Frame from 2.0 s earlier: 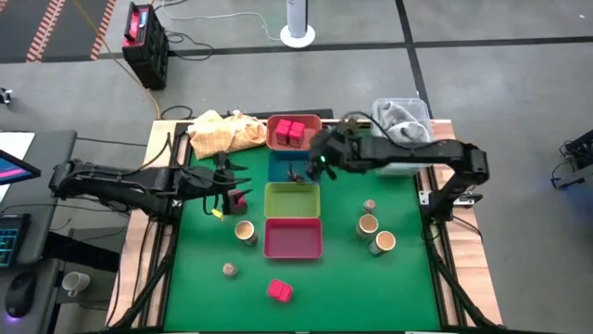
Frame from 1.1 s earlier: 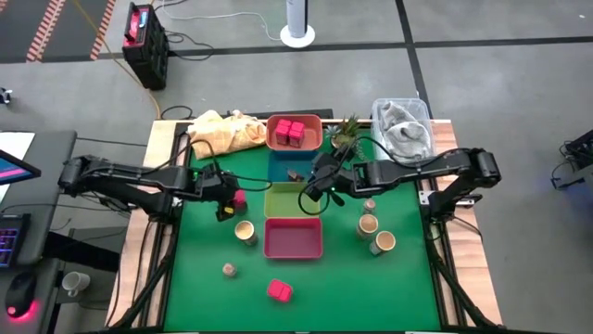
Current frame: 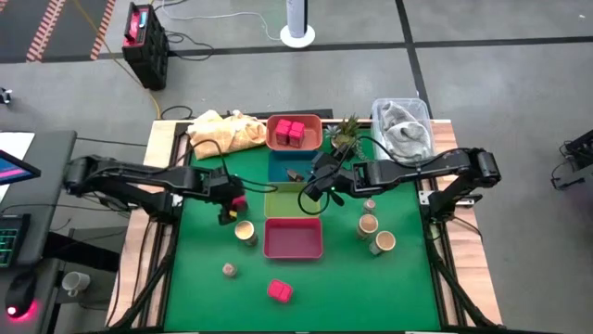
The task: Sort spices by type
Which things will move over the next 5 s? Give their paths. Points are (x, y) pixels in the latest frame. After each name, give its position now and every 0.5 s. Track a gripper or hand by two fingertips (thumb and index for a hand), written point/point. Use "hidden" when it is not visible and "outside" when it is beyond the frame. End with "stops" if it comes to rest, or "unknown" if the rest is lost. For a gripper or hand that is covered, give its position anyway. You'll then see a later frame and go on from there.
pink spice box: (237, 200) (240, 197) (257, 166) (288, 144) (306, 124) (310, 119) (308, 123) (308, 126) (307, 130) (307, 135) hidden
robot's left gripper: (236, 189)/(239, 205) (239, 186)/(241, 198) (255, 152)/(258, 163) (284, 128)/(289, 139) (300, 115)/(307, 124) (305, 112)/(313, 120) (300, 116)/(310, 122) (297, 117)/(308, 121) (298, 121)/(309, 124) (297, 122)/(309, 129) (311, 118)/(319, 133)
robot's right gripper: (307, 170)/(320, 155) (307, 171)/(321, 156) (316, 162)/(331, 148) (338, 140)/(355, 130) (360, 138)/(377, 129) (359, 141)/(375, 131) (356, 150)/(371, 137) (355, 152)/(370, 139) (354, 158)/(367, 144) stops

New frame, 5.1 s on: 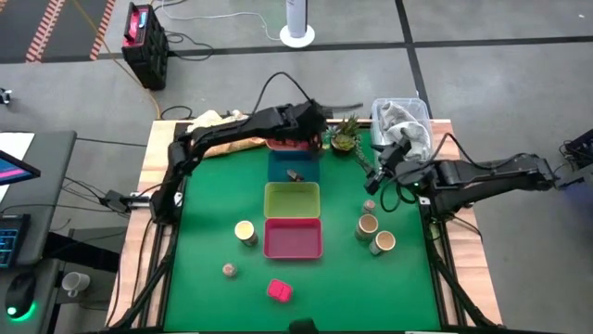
robot's left gripper: (314, 124)/(320, 140) (292, 180)/(292, 198) (291, 248)/(286, 268) (286, 277)/(280, 296) (287, 286)/(280, 304) (290, 281)/(283, 299) (289, 280)/(283, 300) (284, 279)/(278, 297) (285, 276)/(280, 290) (317, 238)/(312, 252) (327, 184)/(324, 198)

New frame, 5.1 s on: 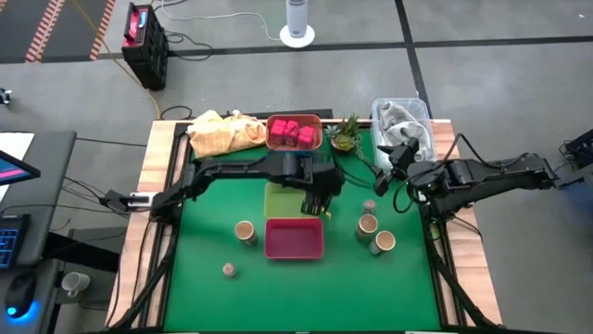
human hand: outside outside outside (277, 332)/(258, 322) (274, 332)/(256, 316) (269, 332)/(252, 314) (264, 332)/(247, 315) (259, 332)/(244, 323) outside outside outside
robot's left gripper: (327, 176)/(325, 190) (307, 140)/(307, 154) (288, 132)/(289, 144) (282, 128)/(283, 140) (283, 129)/(284, 140) (277, 127)/(278, 139) (274, 127)/(275, 141) (269, 127)/(271, 144) (271, 170)/(272, 190) (253, 215)/(255, 236) (258, 217)/(261, 238)

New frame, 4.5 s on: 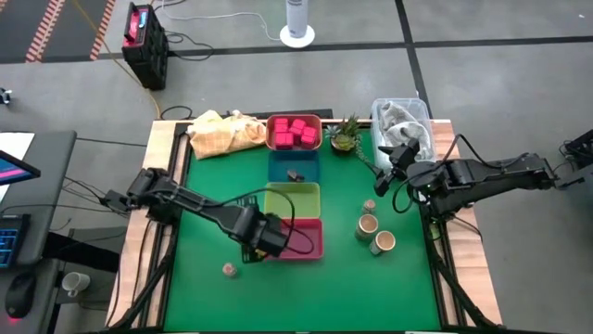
robot's left gripper: (253, 215)/(255, 236) (258, 217)/(261, 238) (252, 221)/(254, 241) (244, 221)/(245, 241) (240, 223)/(239, 242) (238, 220)/(237, 238) (251, 208)/(250, 226) (271, 189)/(271, 207) (273, 186)/(273, 203) (274, 186)/(274, 206) (272, 188)/(272, 211)

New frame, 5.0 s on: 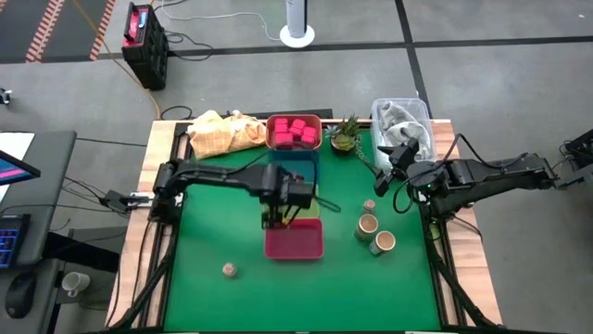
small pinkish spice jar: (229, 270) hidden hidden hidden hidden hidden hidden (283, 236) hidden hidden hidden
robot's left gripper: (272, 188)/(272, 211) (251, 240)/(249, 264) (244, 252)/(243, 271) (234, 258)/(237, 277) (231, 261)/(233, 279) (230, 266)/(232, 277) (247, 261)/(247, 273) (273, 241)/(273, 253) (288, 227)/(288, 239) (284, 234)/(284, 245) (285, 226)/(284, 243)

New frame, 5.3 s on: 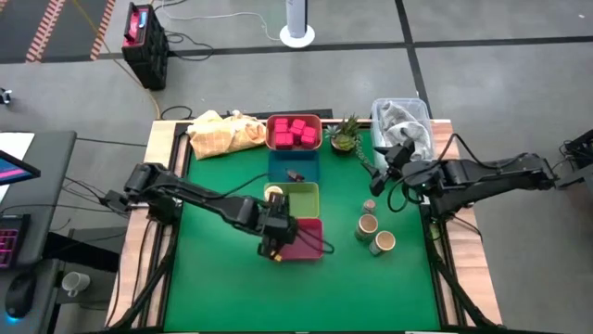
robot's left gripper: (287, 215)/(284, 232) (261, 195)/(259, 212) (249, 187)/(249, 204) (248, 177)/(250, 194) (248, 176)/(251, 193) (249, 176)/(252, 193) (249, 176)/(252, 192) (249, 176)/(251, 192) (248, 172)/(251, 188) (247, 172)/(252, 188) (241, 173)/(247, 189)
robot's right gripper: (361, 162)/(374, 148) (350, 167)/(363, 153) (338, 175)/(351, 159) (344, 197)/(355, 183) (351, 220)/(362, 206) (357, 225)/(368, 210) (357, 231)/(371, 213) (362, 236)/(376, 218) (355, 235)/(364, 221) (335, 210)/(342, 193) (309, 205)/(312, 186)

